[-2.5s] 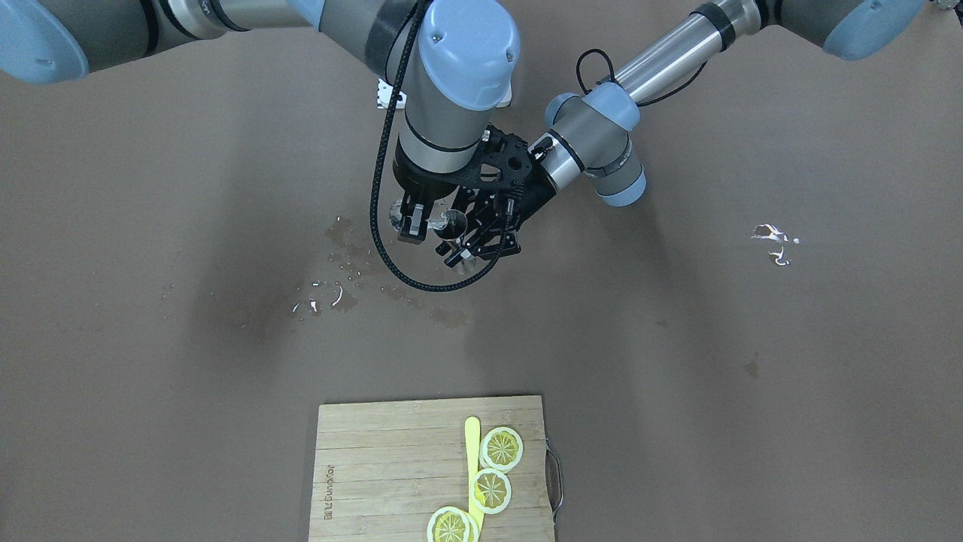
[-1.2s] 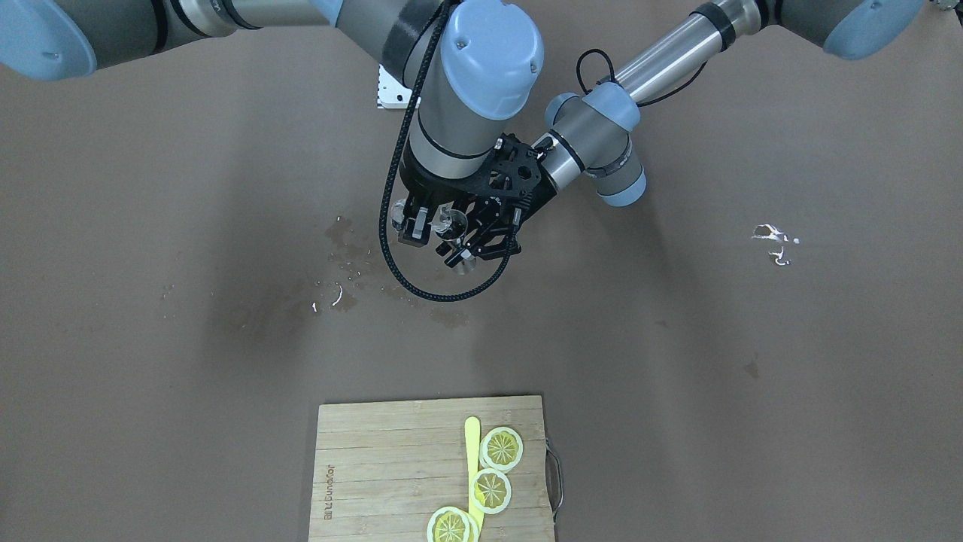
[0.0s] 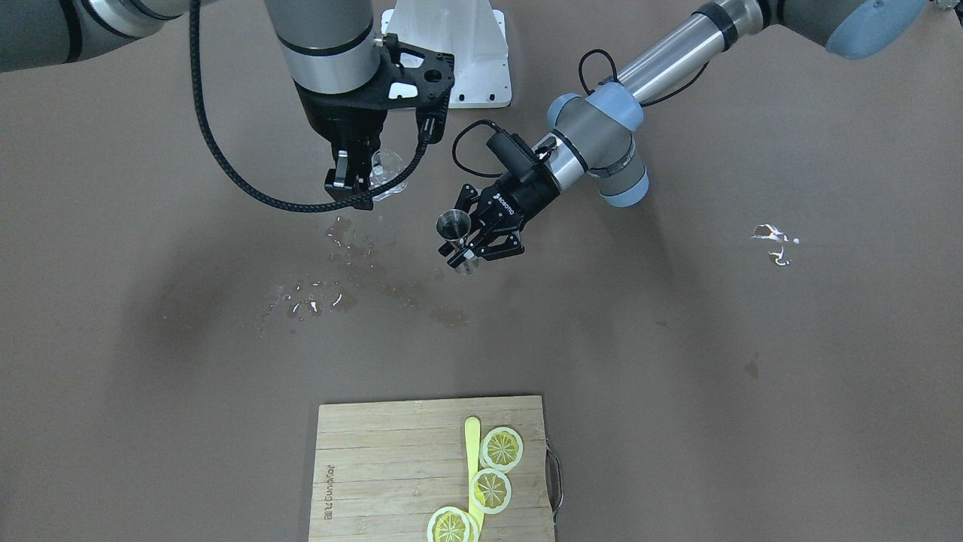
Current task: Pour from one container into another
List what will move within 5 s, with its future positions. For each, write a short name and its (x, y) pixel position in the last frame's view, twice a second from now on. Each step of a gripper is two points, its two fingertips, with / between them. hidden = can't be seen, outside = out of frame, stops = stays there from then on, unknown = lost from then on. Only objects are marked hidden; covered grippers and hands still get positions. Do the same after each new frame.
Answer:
small clear glass cup: (384, 173) (336, 184) (305, 195) (283, 207) (262, 218) (242, 230) (214, 243) (184, 255) (163, 267) (172, 274) (195, 285)
steel double-cone jigger: (460, 239) (460, 239) (473, 247) (493, 259) (519, 272) (594, 289) (651, 290) (701, 284) (741, 278) (752, 272) (762, 276)
robot's left gripper: (449, 265)/(442, 256) (450, 263)/(442, 253) (459, 268)/(451, 258) (469, 276)/(461, 267) (506, 299)/(496, 289) (588, 327)/(575, 318) (650, 309)/(637, 301) (686, 306)/(673, 298) (743, 309)/(729, 302) (753, 302)/(738, 299) (760, 305)/(748, 305)
robot's right gripper: (374, 174)/(367, 207) (327, 180)/(319, 211) (304, 205)/(295, 235) (294, 216)/(282, 245) (277, 220)/(262, 248) (260, 233)/(243, 260) (235, 236)/(216, 264) (200, 256)/(181, 284) (182, 265)/(163, 292) (191, 270)/(176, 297) (220, 284)/(207, 311)

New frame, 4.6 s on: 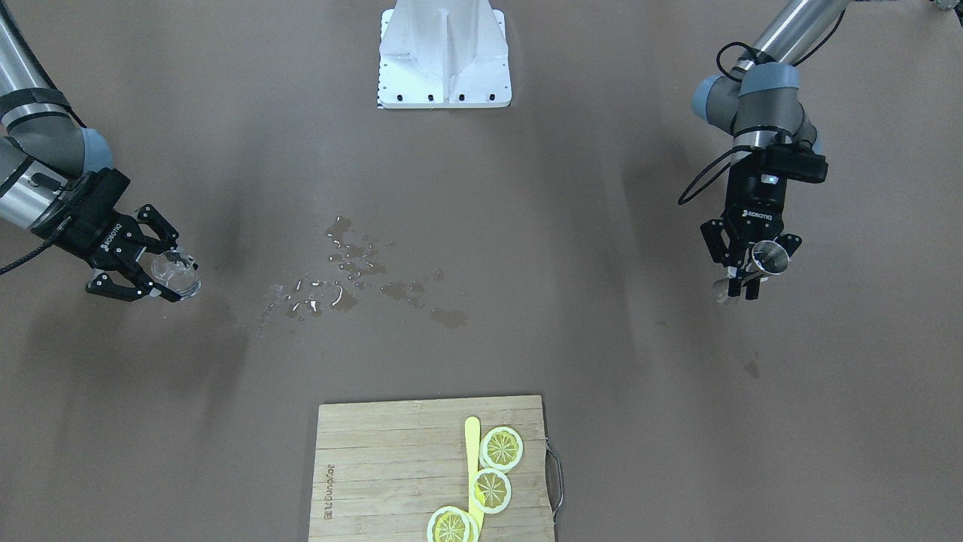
small clear glass cup: (173, 275) (199, 287) (225, 299) (234, 299) (239, 296) stops
steel double-cone jigger: (754, 271) (763, 277) (773, 283) (764, 273) (749, 259) (741, 252) (737, 250) stops
robot's left gripper: (751, 301)/(736, 298) (765, 306)/(753, 307) (784, 310)/(773, 312) (767, 300)/(756, 303) (755, 282)/(744, 284) (748, 271)/(737, 274) (744, 270)/(733, 273) (745, 270)/(728, 273) (750, 265)/(720, 271) (757, 244)/(708, 252) (756, 210)/(706, 214)
robot's right gripper: (193, 272)/(179, 298) (224, 287)/(211, 314) (243, 297)/(232, 324) (254, 293)/(245, 319) (255, 290)/(246, 316) (254, 289)/(245, 315) (251, 275)/(235, 323) (252, 274)/(234, 323) (253, 271)/(234, 321) (249, 265)/(230, 318) (229, 281)/(202, 336)

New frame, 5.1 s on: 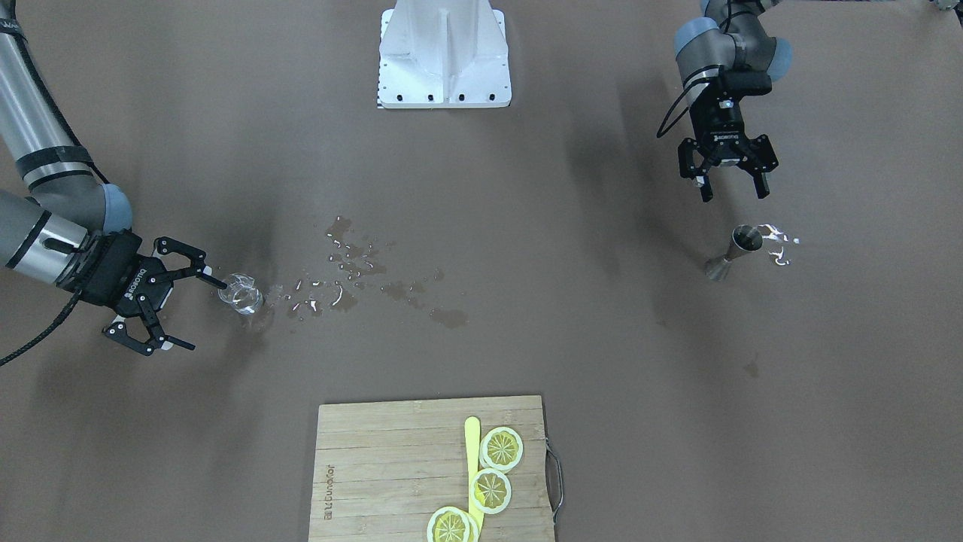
robot's left gripper: (762, 199)/(711, 202) (769, 170)/(714, 171) (751, 183)/(687, 183) (772, 277)/(698, 269) (842, 393)/(767, 379) (905, 357)/(842, 352) outside/(919, 283) outside outside outside outside
robot's right gripper: (224, 290)/(194, 345) (208, 337)/(166, 391) (155, 380)/(93, 424) (72, 373)/outside outside outside outside outside stops

